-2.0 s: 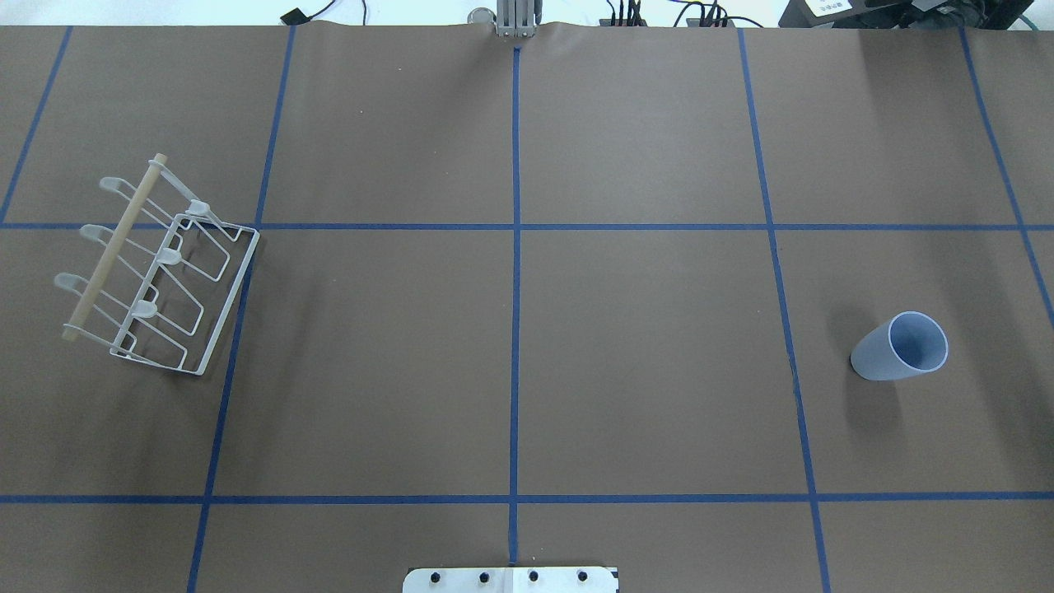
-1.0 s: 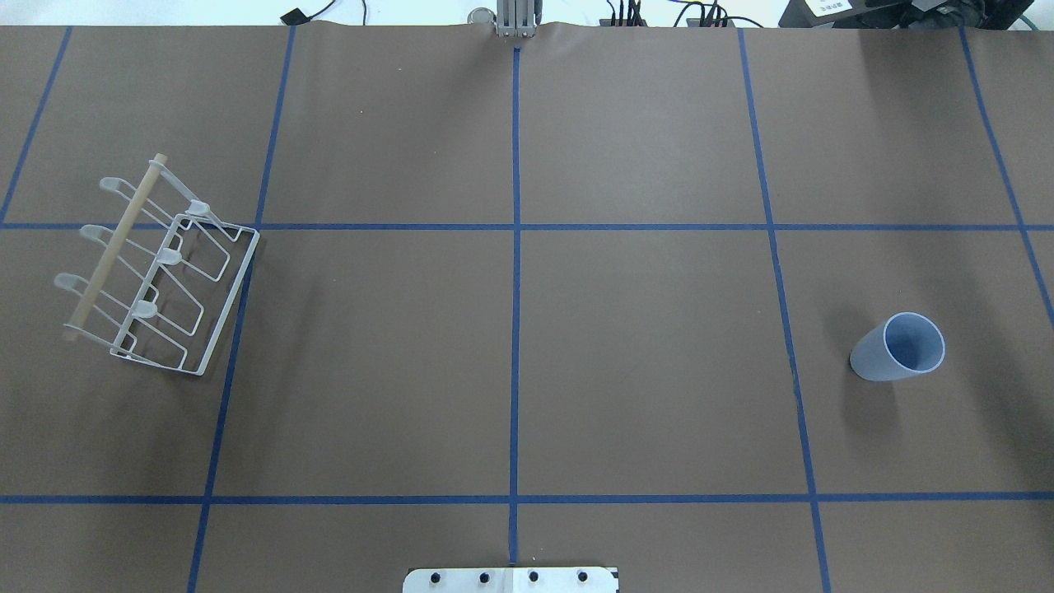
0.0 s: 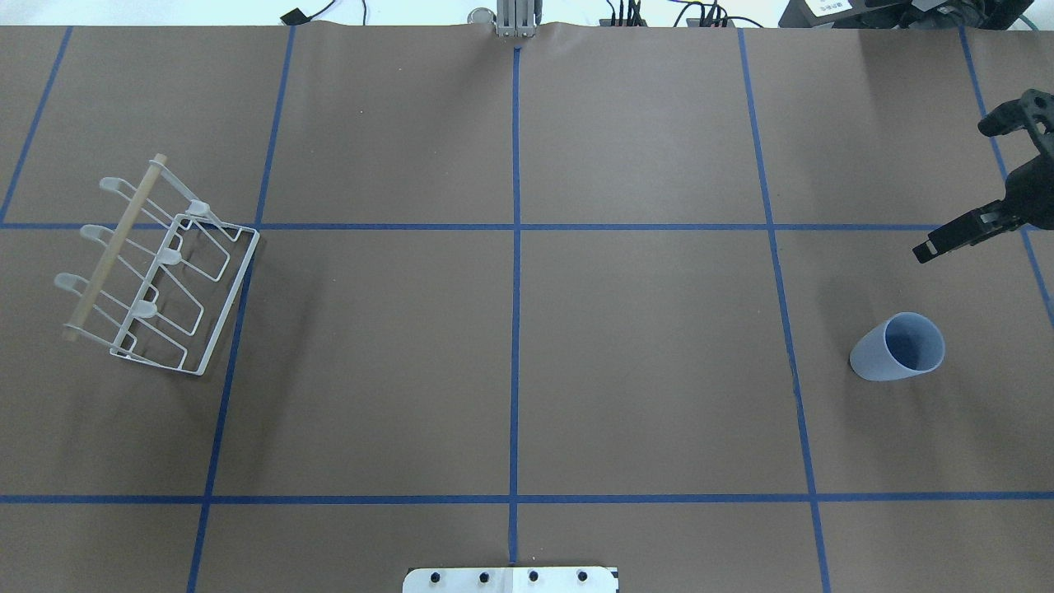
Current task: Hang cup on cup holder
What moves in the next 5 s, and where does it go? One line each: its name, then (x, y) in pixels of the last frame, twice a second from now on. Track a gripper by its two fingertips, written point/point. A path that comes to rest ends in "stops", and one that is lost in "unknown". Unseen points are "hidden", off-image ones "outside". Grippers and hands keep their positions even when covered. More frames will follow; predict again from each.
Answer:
light blue cup: (899, 346) (899, 346) (899, 346) (899, 346) (833, 314) (767, 282) (701, 249) (603, 267) (553, 289) (546, 280) (543, 279)
robot's left gripper: outside outside outside outside outside outside outside/(50, 163) (159, 151)/(201, 119) (264, 119)/(286, 59) (356, 144)/(352, 59) (422, 204)/(425, 120)
robot's right gripper: (918, 254)/(965, 237) (903, 309)/(946, 291) (901, 332)/(943, 312) (911, 337)/(929, 329) (908, 332)/(910, 331) (838, 297)/(840, 297) (730, 252)/(732, 252) (627, 271)/(629, 272) (578, 299)/(578, 299) (569, 290)/(569, 291) (565, 286)/(566, 287)

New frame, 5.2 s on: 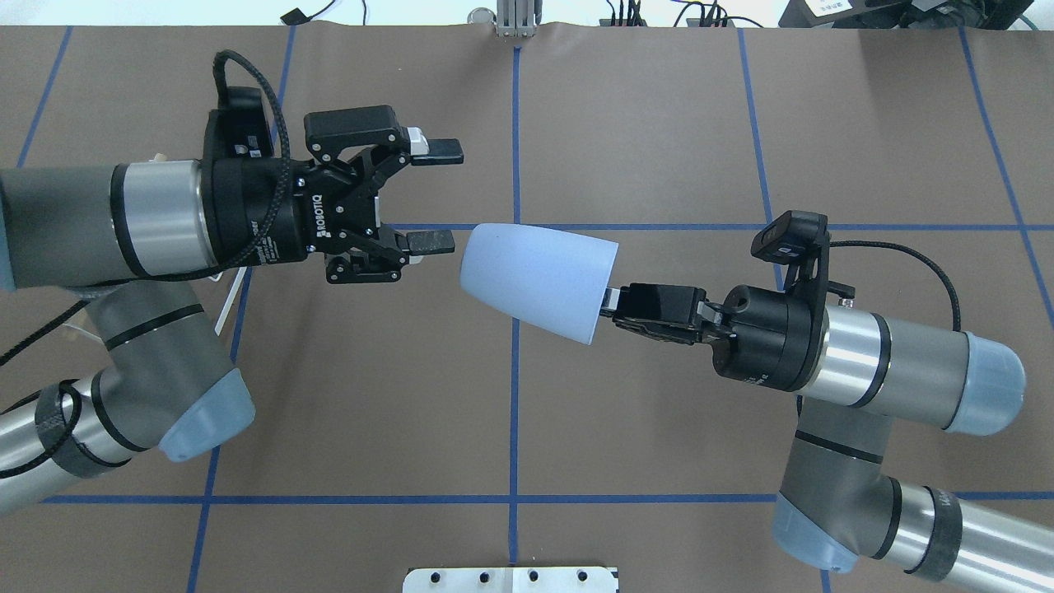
light blue cup: (540, 282) (537, 295) (537, 296) (537, 296) (540, 300) (543, 305) (545, 305) (548, 303) (539, 317) (503, 289) (418, 213)
robot's left gripper: (450, 234)/(456, 152) (473, 276)/(485, 198) (478, 294)/(492, 217) (483, 310)/(496, 236) (485, 313)/(498, 243) (486, 313)/(499, 246) (491, 309)/(502, 252) (492, 311)/(502, 252) (488, 325)/(500, 268) (453, 290)/(468, 236) (371, 210)/(395, 162)
robot's right gripper: (563, 292)/(563, 293) (560, 305)/(560, 306) (560, 306)/(560, 307) (560, 306)/(560, 307) (562, 309)/(562, 309) (565, 315)/(564, 316) (564, 315)/(564, 316) (568, 312)/(565, 318) (608, 298)/(597, 314) (699, 182)/(700, 204) (804, 91)/(836, 100)

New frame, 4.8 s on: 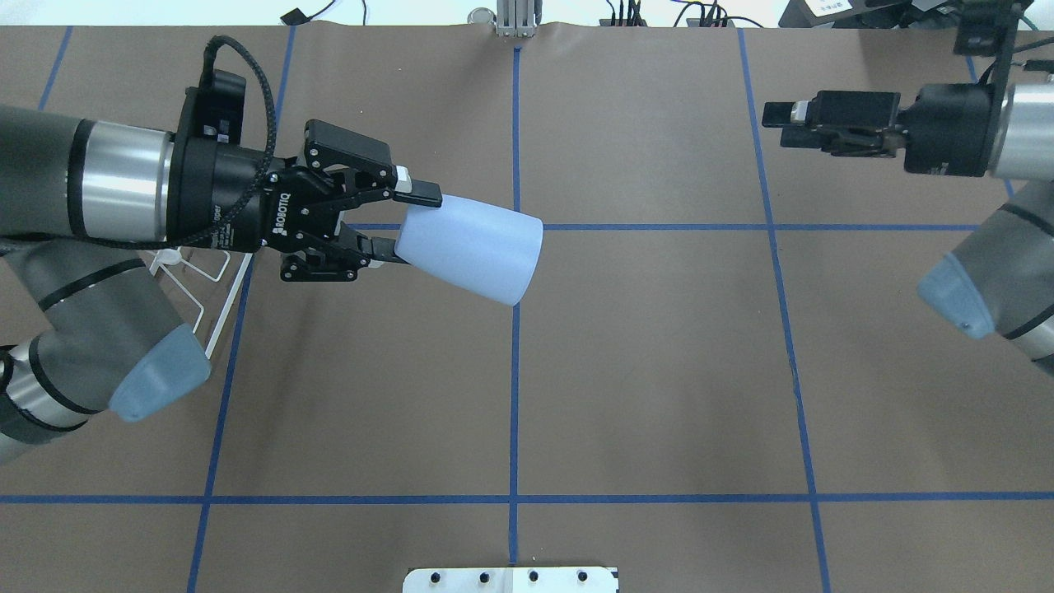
light blue cup: (471, 247) (348, 167) (265, 141) (187, 120) (167, 161) (178, 198) (184, 196) (194, 192) (189, 196) (205, 214) (225, 231)
robot's left gripper: (414, 248)/(434, 197) (295, 161)/(322, 118) (193, 118)/(225, 86) (130, 96)/(172, 78) (101, 141)/(159, 140) (132, 166)/(189, 171) (142, 165)/(198, 172) (155, 162)/(208, 169) (152, 167)/(204, 174) (128, 170)/(201, 179) (87, 148)/(165, 159)
robot's right gripper: (758, 114)/(778, 133) (863, 82)/(908, 78) (968, 82)/(1025, 57) outside outside outside outside outside outside outside outside

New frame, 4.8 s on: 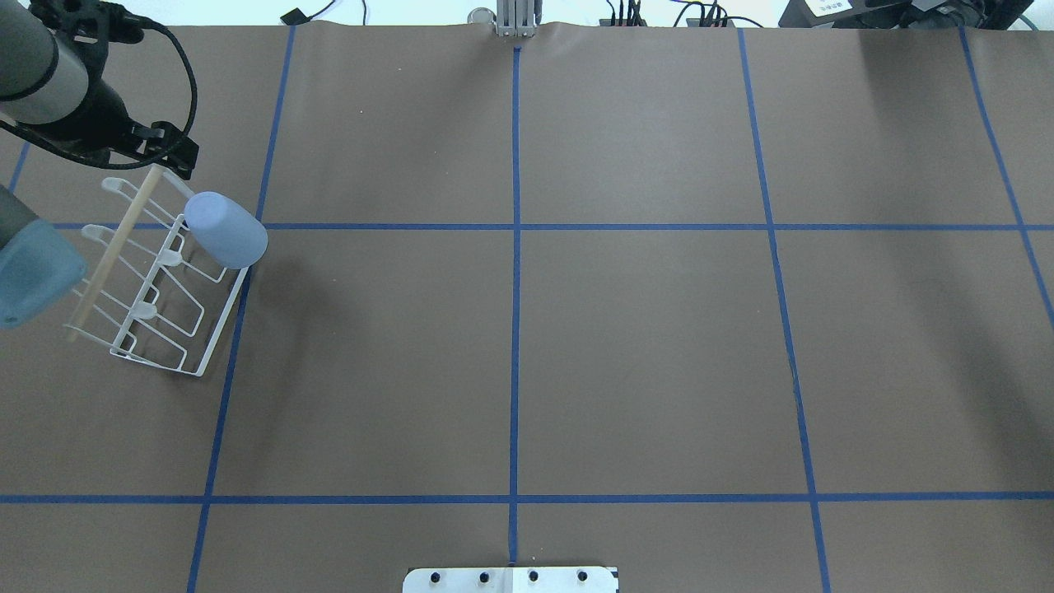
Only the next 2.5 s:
robot's left gripper: (112, 163)/(187, 174) (14, 142)/(94, 151) outside outside outside outside

